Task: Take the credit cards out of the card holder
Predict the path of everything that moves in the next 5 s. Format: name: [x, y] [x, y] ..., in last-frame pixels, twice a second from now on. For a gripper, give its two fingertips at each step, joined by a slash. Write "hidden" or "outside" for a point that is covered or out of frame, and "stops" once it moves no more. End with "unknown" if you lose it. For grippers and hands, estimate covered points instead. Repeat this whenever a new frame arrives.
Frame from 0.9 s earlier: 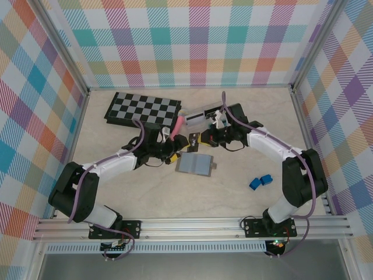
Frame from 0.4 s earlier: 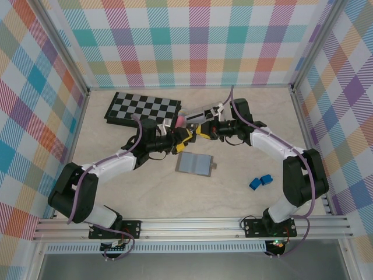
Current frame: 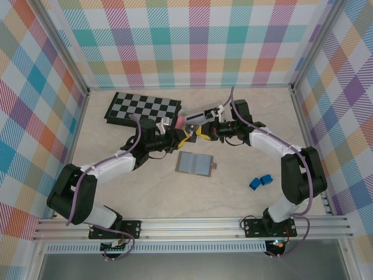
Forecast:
black credit card: [191, 133] [184, 136] [204, 123] [219, 118] [216, 114] [214, 112] [214, 111] [213, 110] stops
robot's left gripper: [188, 138]/[189, 136] [182, 140]/[182, 140] [204, 126]/[204, 126] [216, 120]/[216, 120] [212, 113]/[212, 113] [212, 112]/[212, 112] [212, 110]/[212, 110] [210, 108]/[211, 110] [207, 105]/[211, 110] [196, 97]/[204, 101] [175, 142]/[184, 141]
robot's right gripper: [197, 133]/[197, 133] [202, 135]/[211, 141] [225, 134]/[240, 145] [230, 137]/[245, 149] [230, 139]/[245, 151] [230, 139]/[244, 151] [229, 139]/[243, 151] [229, 139]/[243, 152] [229, 139]/[243, 152] [224, 144]/[238, 154] [204, 157]/[215, 161]

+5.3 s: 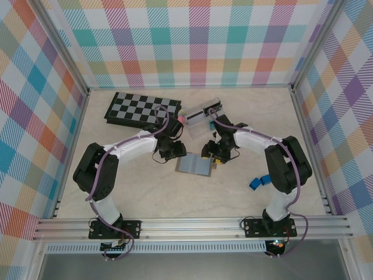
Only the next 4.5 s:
robot's left gripper: [175, 156]/[182, 155] [178, 161]/[184, 160] [182, 161]/[185, 160] [186, 161]/[189, 160] [164, 146]/[175, 143] [109, 139]/[130, 129] [103, 149]/[124, 142] [115, 142]/[135, 140] [120, 140]/[140, 139] [120, 138]/[139, 137]
robot's right gripper: [204, 158]/[214, 161] [205, 160]/[213, 162] [203, 159]/[209, 160] [203, 159]/[209, 160] [205, 136]/[221, 139] [246, 121]/[267, 127] [254, 140]/[275, 144] [249, 134]/[270, 135] [245, 135]/[264, 134] [246, 135]/[265, 135]

